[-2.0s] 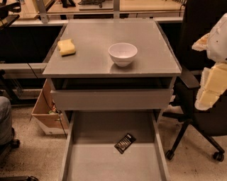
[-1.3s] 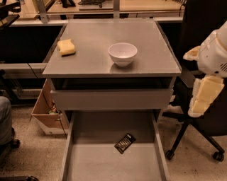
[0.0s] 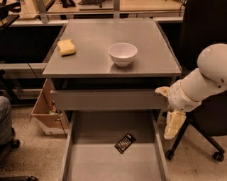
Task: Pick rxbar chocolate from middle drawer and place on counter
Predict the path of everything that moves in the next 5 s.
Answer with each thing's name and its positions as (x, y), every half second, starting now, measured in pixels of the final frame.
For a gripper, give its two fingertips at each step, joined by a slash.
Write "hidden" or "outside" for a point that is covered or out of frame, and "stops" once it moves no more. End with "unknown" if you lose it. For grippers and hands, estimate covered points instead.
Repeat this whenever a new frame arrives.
robot gripper with yellow fingers: (156, 90)/(167, 138) (150, 98)/(164, 143) (146, 106)/(162, 147) (143, 114)/(159, 150) (140, 121)/(156, 153) (136, 123)/(150, 155) (132, 125)/(144, 156) (130, 126)/(138, 158) (128, 126)/(133, 156) (128, 127)/(130, 153) (127, 131)/(128, 148)

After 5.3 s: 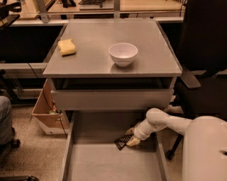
black rxbar chocolate bar: (125, 141) (129, 142) (133, 144) (137, 144) (141, 138) (141, 124) (141, 109) (144, 95) (151, 81) (156, 71) (155, 67)
robot gripper with yellow fingers: (126, 134)/(127, 144) (130, 135)/(131, 146) (134, 136)/(135, 147) (138, 135)/(140, 147) (143, 129)/(145, 141) (142, 115)/(144, 128) (142, 99)/(144, 113) (145, 84)/(147, 98) (152, 69)/(154, 85) (157, 58)/(159, 74) (157, 54)/(159, 70)

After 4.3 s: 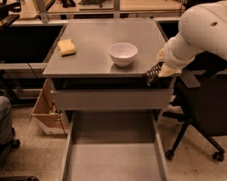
black rxbar chocolate bar: (156, 72) (155, 68) (155, 64) (152, 61) (143, 60) (141, 60) stops
robot gripper with yellow fingers: (157, 59)/(159, 76) (157, 55)/(159, 71) (156, 51)/(159, 67) (153, 49)/(156, 65) (144, 51)/(147, 65) (142, 49)/(146, 65) (142, 40)/(150, 69) (143, 32)/(154, 72) (150, 33)/(161, 73) (162, 36)/(170, 74) (175, 35)/(184, 82)

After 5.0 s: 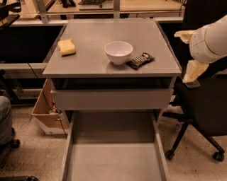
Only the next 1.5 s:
robot gripper with yellow fingers: (175, 35)/(184, 82) (166, 57)/(176, 110) (169, 84)/(179, 136) (175, 104)/(185, 152)

